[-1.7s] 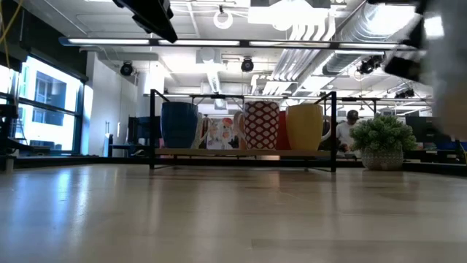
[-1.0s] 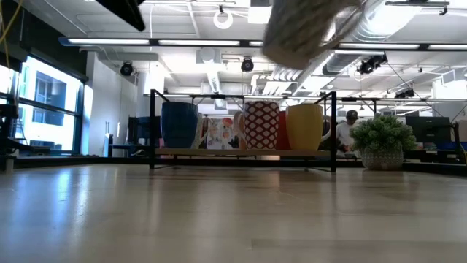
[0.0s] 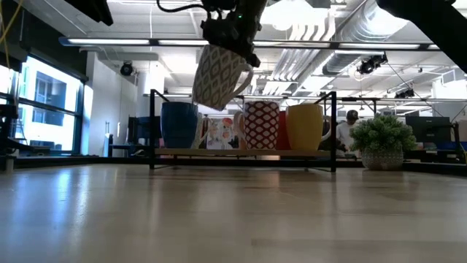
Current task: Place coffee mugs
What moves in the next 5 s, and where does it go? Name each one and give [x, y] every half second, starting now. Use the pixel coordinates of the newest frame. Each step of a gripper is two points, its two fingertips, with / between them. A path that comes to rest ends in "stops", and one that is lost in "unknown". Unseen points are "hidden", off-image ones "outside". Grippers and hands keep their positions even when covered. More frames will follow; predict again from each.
white mug with grey diamond pattern: [220, 77] [214, 100] [208, 122] [208, 132] [207, 136] [205, 140] stops
robot's right gripper: [222, 87]/[222, 87] [217, 99]/[217, 99] [211, 132]/[211, 132] [209, 135]/[209, 135] [209, 138]/[209, 138] [204, 143]/[206, 143] [204, 104]/[210, 108] [226, 83]/[231, 82] [224, 89]/[231, 88] [228, 94]/[235, 95] [229, 97]/[231, 98]

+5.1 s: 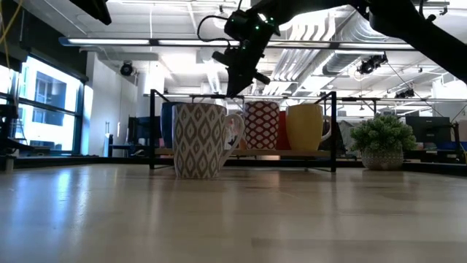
robot's left gripper: [109, 23]/[100, 18] [109, 23]/[100, 18] [108, 23]/[99, 18] [108, 24]/[99, 18] [108, 24]/[99, 18] [115, 27]/[112, 21] [122, 34]/[121, 30] [125, 36]/[124, 33] [128, 35]/[127, 33] [142, 35]/[141, 34] [190, 51]/[190, 51]
robot's right gripper: [228, 96]/[229, 97] [209, 93]/[209, 93] [204, 108]/[204, 108] [195, 98]/[195, 98] [198, 97]/[198, 97] [209, 82]/[209, 82] [195, 69]/[198, 71] [192, 59]/[195, 63] [236, 27]/[239, 31] [264, 7]/[265, 15] outside/[310, 1]

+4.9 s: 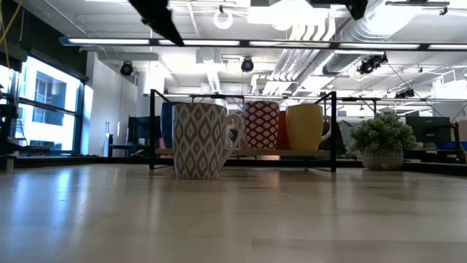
robot's left gripper: [182, 46]/[183, 46] [194, 75]/[195, 75] [192, 104]/[191, 104] [184, 111]/[183, 111] [188, 115]/[187, 116] [190, 114]/[190, 115] [191, 119]/[190, 120] stops
robot's right gripper: outside outside/[313, 7] outside/[315, 4] outside/[315, 3] outside/[316, 2] outside/[317, 6] outside/[318, 5] outside/[319, 7] outside/[319, 7] outside/[322, 6] outside/[326, 9]

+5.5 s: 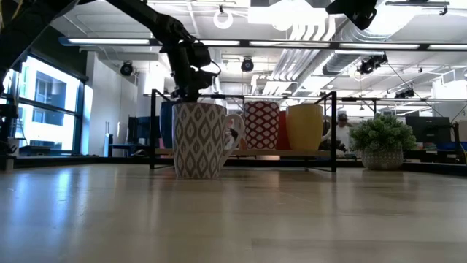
robot's left gripper: [195, 119]/[195, 119] [199, 119]/[199, 119] [202, 118]/[202, 118] [204, 117]/[204, 117] [208, 116]/[208, 116] [202, 112]/[202, 112] [205, 111]/[205, 111] [198, 113]/[198, 113] [195, 113]/[195, 113] stops
robot's right gripper: outside/[328, 9] outside/[329, 8] outside/[332, 8] outside/[333, 8] outside/[335, 6] outside/[335, 9] outside/[335, 9] outside/[335, 8] outside/[338, 3] stops

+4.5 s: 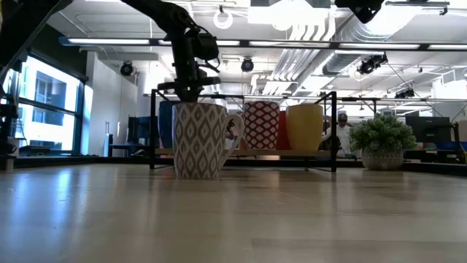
robot's left gripper: [192, 113]/[192, 113] [194, 113]/[195, 113] [193, 113]/[195, 113] [191, 113]/[196, 113] [189, 113]/[195, 113] [198, 107]/[204, 107] [207, 64]/[211, 62] [225, 100]/[228, 100] [227, 106]/[231, 106] [227, 107]/[228, 107] [223, 111]/[224, 112]
robot's right gripper: outside/[338, 2] outside/[338, 2] outside/[339, 2] outside/[339, 2] outside/[339, 2] outside/[335, 7] [288, 35]/[289, 40] [290, 22]/[291, 30] [293, 24]/[294, 32] [293, 23]/[295, 31] [289, 15]/[290, 24]

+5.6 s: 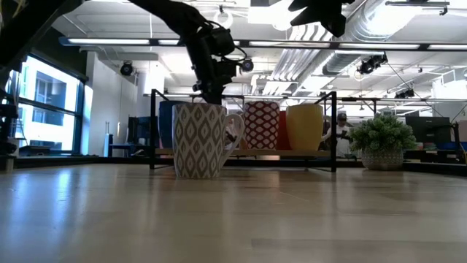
robot's left gripper: [219, 113]/[219, 113] [216, 114]/[217, 114] [212, 115]/[213, 115] [209, 116]/[210, 116] [211, 115]/[212, 116] [229, 87]/[229, 87] [217, 30]/[217, 30] [168, 10]/[167, 9] [143, 9]/[143, 8] [141, 18]/[140, 17] [141, 18]/[140, 17]
robot's right gripper: [289, 12]/[290, 22] [289, 11]/[290, 21] [290, 10]/[291, 21] [291, 11]/[291, 21] [291, 10]/[292, 20] [297, 21]/[298, 31] [285, 40]/[286, 49] [230, 69]/[232, 74] [211, 78]/[212, 82] [209, 95]/[209, 97] [198, 115]/[198, 116]

